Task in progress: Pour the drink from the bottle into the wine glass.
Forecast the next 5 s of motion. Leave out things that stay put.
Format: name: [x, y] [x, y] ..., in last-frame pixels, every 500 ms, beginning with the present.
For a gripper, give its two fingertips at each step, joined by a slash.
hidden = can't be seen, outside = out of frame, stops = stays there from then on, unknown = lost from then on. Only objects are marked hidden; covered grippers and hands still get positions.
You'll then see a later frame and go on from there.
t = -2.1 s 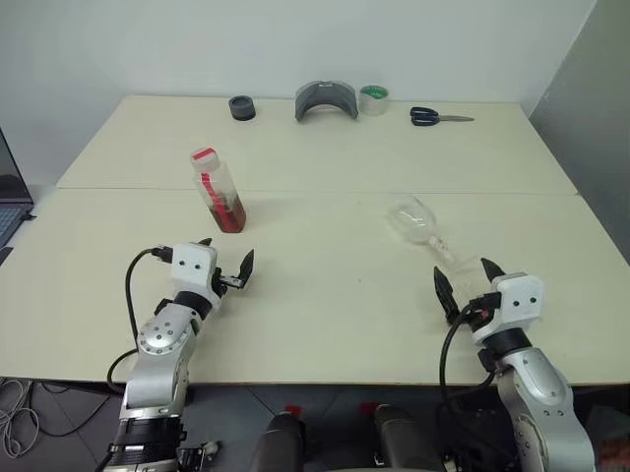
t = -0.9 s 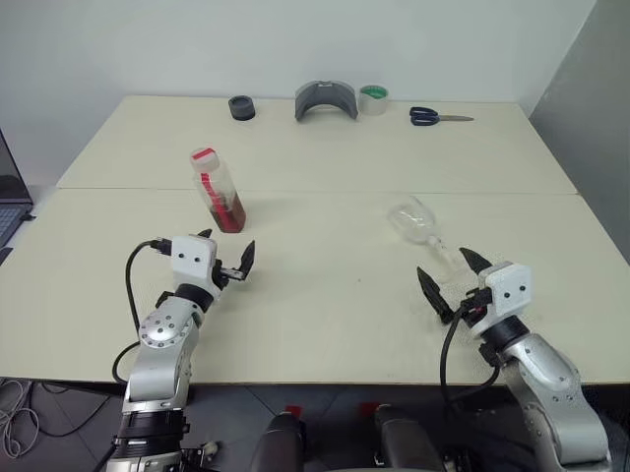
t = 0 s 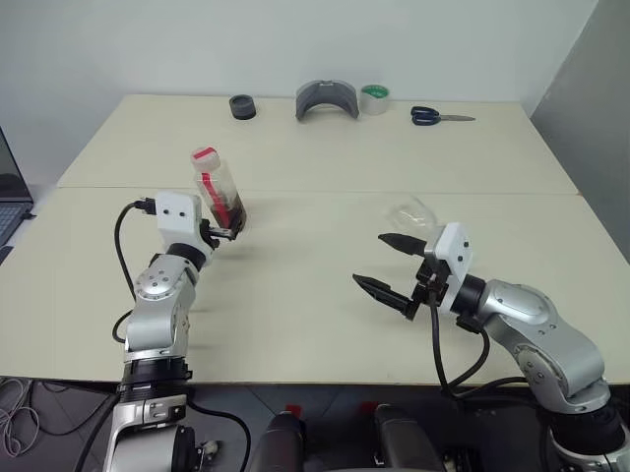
clear drink bottle with red tape: [219, 193] [219, 193] [231, 194] [245, 195] [274, 207] [342, 247] [353, 249] [358, 253] [363, 253] [360, 238] [361, 237]
bottle cap with red stripe: [205, 157] [205, 157] [217, 159] [233, 160] [266, 173] [343, 215] [357, 218] [363, 223] [367, 224] [363, 208] [364, 208]
left gripper: [196, 200]/[241, 208] [196, 175]/[241, 180] [209, 173]/[251, 179] [225, 173]/[263, 180] [261, 186]/[291, 196] [349, 229]/[359, 251] [360, 234]/[369, 256] [368, 237]/[377, 260] [375, 237]/[384, 259] [370, 220]/[380, 241] [371, 220]/[381, 241]
right gripper: [352, 274]/[378, 236] [340, 265]/[365, 226] [341, 262]/[367, 222] [345, 259]/[371, 219] [348, 253]/[376, 213] [346, 235]/[379, 195] [331, 227]/[365, 194] [340, 235]/[361, 204] [349, 242]/[361, 210] [340, 227]/[378, 195] [341, 204]/[372, 186]

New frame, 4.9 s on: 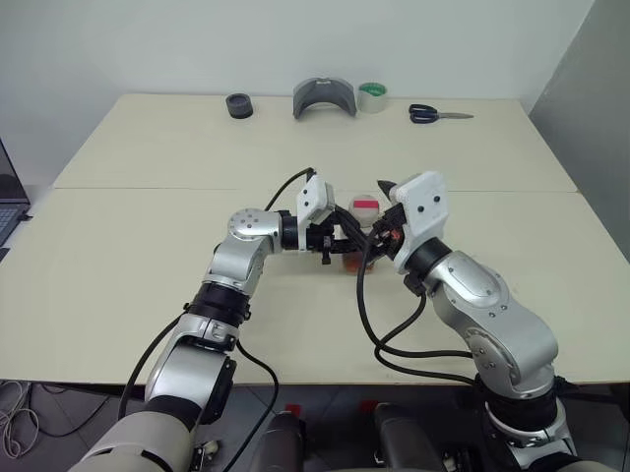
right gripper: [334, 205]/[377, 181] [349, 212]/[376, 184] [359, 222]/[380, 182] [331, 208]/[367, 180] [338, 195]/[363, 182] [336, 217]/[345, 192] [335, 219]/[361, 179] [338, 209]/[370, 173] [343, 218]/[375, 182] [332, 223]/[362, 183] [336, 216]/[368, 178]

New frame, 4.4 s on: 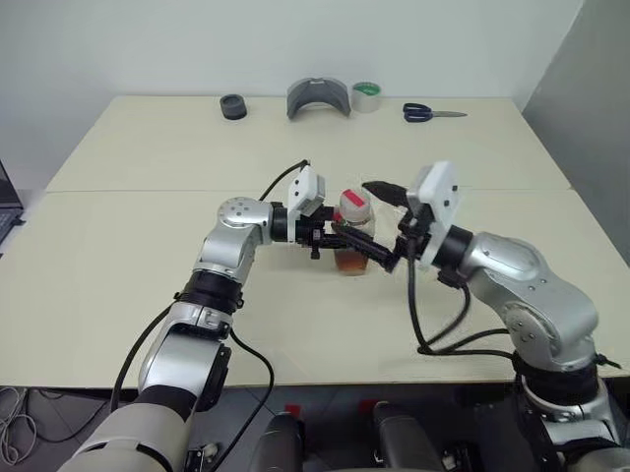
bottle cap with red stripe: [354, 203] [354, 203] [354, 203] [353, 204] [353, 204] [353, 204] [353, 204] [353, 204] [353, 203] [352, 203] [381, 212]
right gripper: [332, 224]/[361, 184] [335, 217]/[367, 179] [339, 210]/[373, 175] [342, 208]/[376, 174] [344, 210]/[378, 175] [345, 212]/[379, 177] [345, 215]/[378, 181] [338, 214]/[368, 184] [334, 209]/[354, 187] [334, 209]/[351, 185] [361, 217]/[381, 197]

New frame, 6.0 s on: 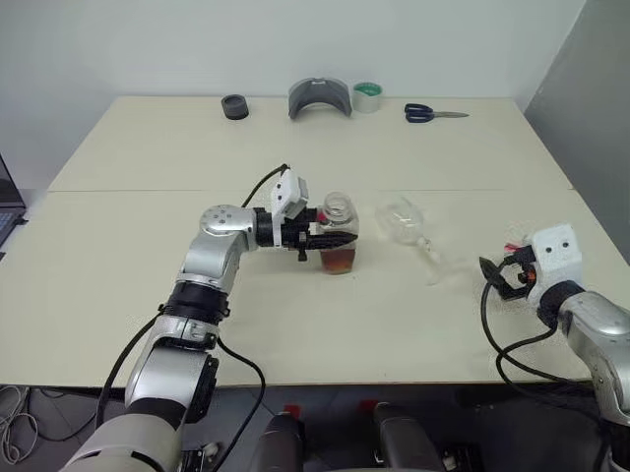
clear drink bottle with red tape: [338, 234] [302, 215] [252, 194] [222, 192] [210, 190] stops
bottle cap with red stripe: [515, 255] hidden hidden [503, 273] stops
clear wine glass: [412, 234] [409, 236] [407, 238] [407, 238] [407, 238] [407, 238] hidden [407, 238] [407, 238] [407, 238] [403, 218]
left gripper: [348, 215]/[358, 237] [305, 195]/[321, 213] [245, 171]/[270, 183] [209, 170]/[239, 179] [193, 170]/[230, 180] [190, 185]/[230, 198] [190, 212]/[230, 225] [262, 241]/[291, 268] [310, 248]/[329, 287] [321, 248]/[337, 289] [318, 244]/[334, 283]
right gripper: [479, 257]/[518, 246] [419, 249]/[454, 226] [338, 238]/[368, 205] [301, 234]/[332, 201] [282, 233]/[313, 200] [288, 240]/[317, 205] [313, 248]/[343, 211] [385, 243]/[416, 216] [407, 247]/[434, 225] [406, 253]/[427, 234] [401, 236]/[415, 224]

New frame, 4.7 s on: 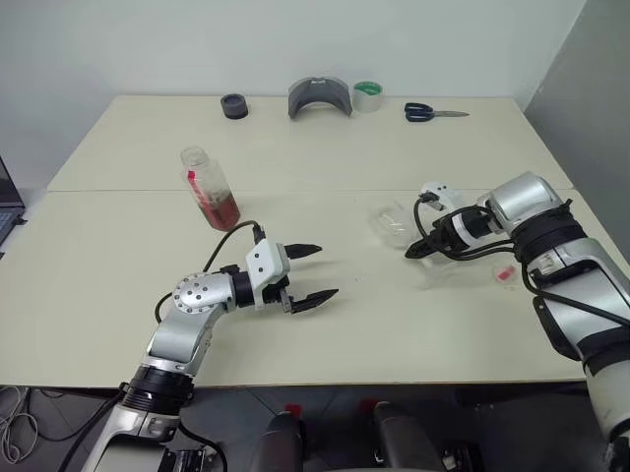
clear wine glass: [407, 238] [398, 200] [389, 165] [397, 179] [389, 196] [331, 195] [328, 197] [328, 197] [333, 197] [341, 197] [341, 197]
left gripper: [323, 248]/[339, 289] [314, 238]/[330, 276] [304, 229]/[321, 264] [304, 231]/[321, 266] [295, 225]/[316, 259] [260, 218]/[287, 249] [255, 203]/[286, 234] [255, 194]/[290, 222] [217, 212]/[255, 232] [179, 220]/[219, 233] [192, 202]/[228, 218]
right gripper: [405, 256]/[423, 238] [394, 219]/[408, 209] [381, 186]/[395, 181] [383, 197]/[398, 196] [369, 216]/[387, 215] [320, 215]/[336, 215] [311, 223]/[337, 215] [328, 239]/[356, 217] [334, 271]/[359, 239] [329, 304]/[349, 261] [328, 301]/[349, 256]

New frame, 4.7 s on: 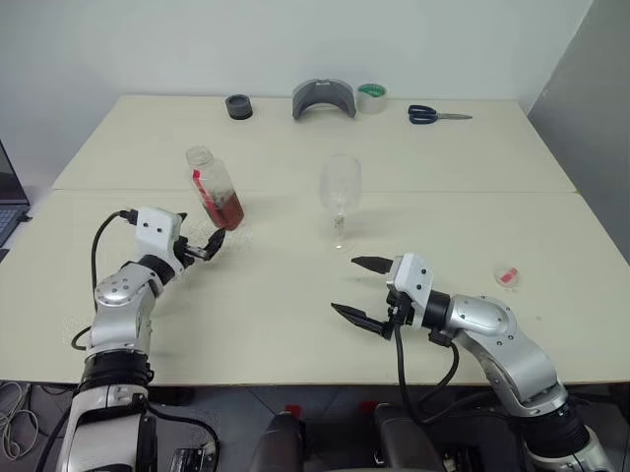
clear drink bottle with red tape: [216, 190] [216, 190] [216, 190] [243, 174] [288, 136] [303, 139] [304, 130] [304, 121] [303, 114] [301, 111] [299, 110]
left gripper: [187, 213]/[225, 227] [195, 195]/[230, 212] [201, 186]/[234, 200] [228, 168]/[260, 179] [278, 126]/[305, 143] [310, 120]/[314, 152] [312, 112]/[312, 146] [311, 102]/[309, 138] [308, 95]/[306, 131] [306, 92]/[304, 129] [304, 91]/[302, 128]
right gripper: [331, 303]/[351, 260] [327, 299]/[348, 254] [325, 296]/[345, 251] [330, 276]/[355, 232] [349, 253]/[381, 215] [382, 233]/[414, 196] [381, 232]/[414, 194] [378, 232]/[410, 194] [373, 234]/[404, 195] [369, 237]/[399, 198] [365, 237]/[396, 199]

